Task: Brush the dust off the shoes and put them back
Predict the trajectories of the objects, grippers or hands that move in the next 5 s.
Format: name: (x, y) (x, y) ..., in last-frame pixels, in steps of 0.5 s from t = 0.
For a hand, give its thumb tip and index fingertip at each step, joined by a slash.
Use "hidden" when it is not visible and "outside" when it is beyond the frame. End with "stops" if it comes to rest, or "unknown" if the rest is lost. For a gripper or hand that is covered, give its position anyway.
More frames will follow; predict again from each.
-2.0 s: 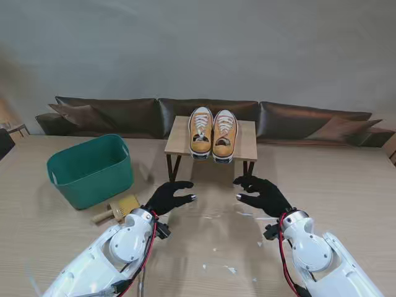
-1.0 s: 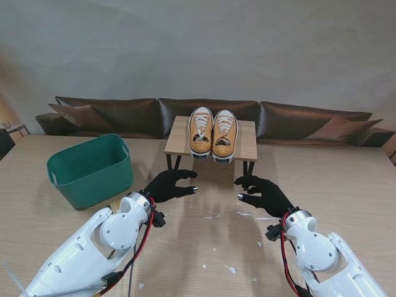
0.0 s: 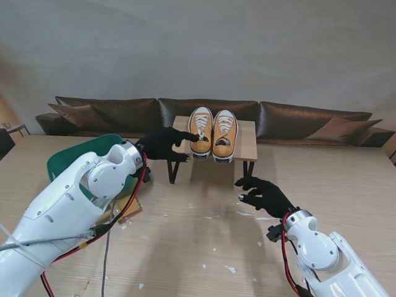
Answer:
yellow canvas sneaker: (200, 133) (200, 133) (200, 133) (200, 133) (200, 133) (200, 133) (201, 134) (201, 134) (196, 134) (188, 134) (188, 137)
left hand: (190, 158)/(199, 138) (193, 160)/(204, 139) (196, 159)/(207, 140) (198, 159)/(207, 140) (199, 161)/(207, 140) (199, 162)/(206, 140) (195, 162)/(205, 140) (192, 161)/(202, 141) (188, 159)/(198, 140) (184, 157)/(194, 136) (183, 160)/(194, 138)

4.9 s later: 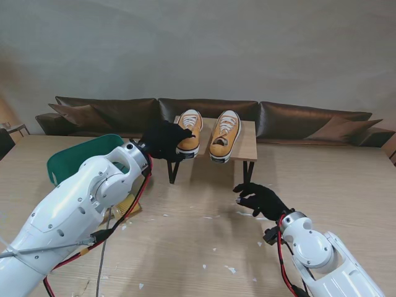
yellow canvas sneaker: (189, 134) (183, 152) (184, 166) (183, 190) (182, 197) (181, 199) (180, 204) (175, 210) stops
left hand: (184, 157)/(195, 136) (177, 176)/(188, 150) (179, 192)/(187, 162) (182, 211)/(186, 179) (184, 216)/(187, 185) (184, 217)/(189, 188) (183, 224)/(188, 196) (173, 237)/(178, 213) (166, 239)/(167, 224) (168, 220)/(167, 208) (167, 206)/(165, 194)
right hand: (236, 200)/(233, 191) (235, 202)/(232, 192) (235, 203)/(232, 194) (235, 204)/(232, 195) stops

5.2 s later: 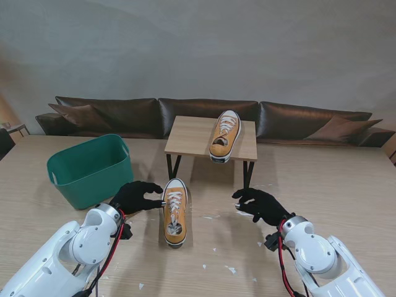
yellow canvas sneaker: (225, 137) (225, 137) (225, 137) (225, 137) (225, 137) (225, 136) (233, 138) (233, 146) (233, 154) (230, 164) (220, 180)
left hand: (165, 204)/(163, 191) (164, 206)/(160, 194) (162, 207)/(158, 196) (163, 207)/(158, 197) (164, 207)/(161, 198) (165, 207)/(161, 199) (166, 207)/(161, 200) (165, 207)/(160, 200) (165, 207)/(159, 201) stops
right hand: (236, 206)/(233, 197) (235, 193)/(235, 179) (228, 178)/(230, 159) (215, 165)/(217, 142) (213, 166)/(213, 143) (216, 167)/(215, 143) (220, 165)/(218, 136) (223, 173)/(221, 144) (226, 180)/(224, 153) (226, 191)/(224, 164) (220, 210)/(218, 180)

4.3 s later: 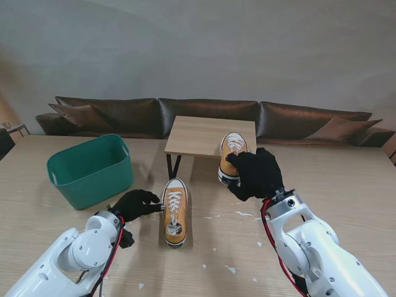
yellow canvas sneaker: (233, 159) (224, 175) (214, 191) (207, 202) (204, 208) stops
right hand: (228, 185)/(226, 158) (222, 204)/(220, 175) (216, 222)/(213, 191) (210, 233)/(207, 202) (204, 234)/(201, 207) (204, 236)/(200, 213) (205, 239)/(199, 220) (206, 240)/(199, 225) (210, 239)/(204, 220) (210, 237)/(205, 210) (217, 220)/(215, 200)

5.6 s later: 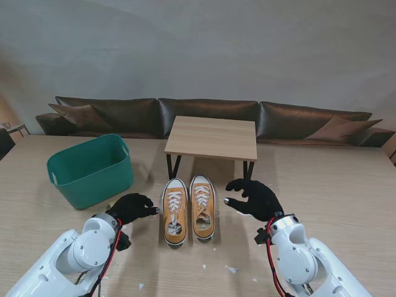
wooden brush with yellow bristles: (118, 209) (118, 209) (118, 209) (118, 209) (118, 209) (118, 209) (119, 208) (121, 208) (122, 211) (125, 215) (127, 215)
left hand: (160, 210)/(153, 205) (136, 216)/(127, 207) (116, 220)/(107, 209) (106, 223)/(99, 209) (106, 223)/(100, 209) (109, 223)/(104, 210) (113, 217)/(110, 206) (116, 215)/(114, 205) (117, 219)/(115, 208) (119, 221)/(117, 208) (120, 219)/(118, 205)
right hand: (225, 200)/(226, 189) (224, 201)/(225, 189) (223, 202)/(224, 190) (222, 202)/(224, 191) (222, 202)/(223, 192) (222, 204)/(223, 193) (221, 204)/(222, 194) (221, 205)/(222, 196) (220, 206)/(221, 197) stops

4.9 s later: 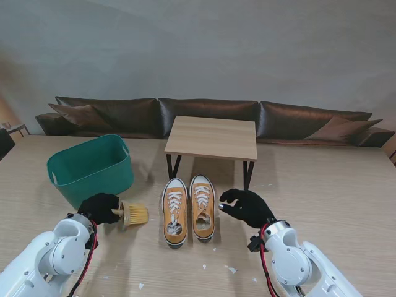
wooden brush with yellow bristles: (127, 214) (127, 219) (129, 219) (131, 219) (129, 215) (135, 202) (153, 186) (162, 184) (159, 192) stops
left hand: (120, 217)/(118, 204) (120, 226)/(119, 212) (123, 228)/(121, 215) (123, 227)/(123, 216) (122, 223)/(122, 212) (128, 210)/(127, 198) (148, 192)/(146, 182) (156, 192)/(155, 182) (154, 201)/(152, 191) (152, 201)/(151, 191) (150, 202)/(149, 191)

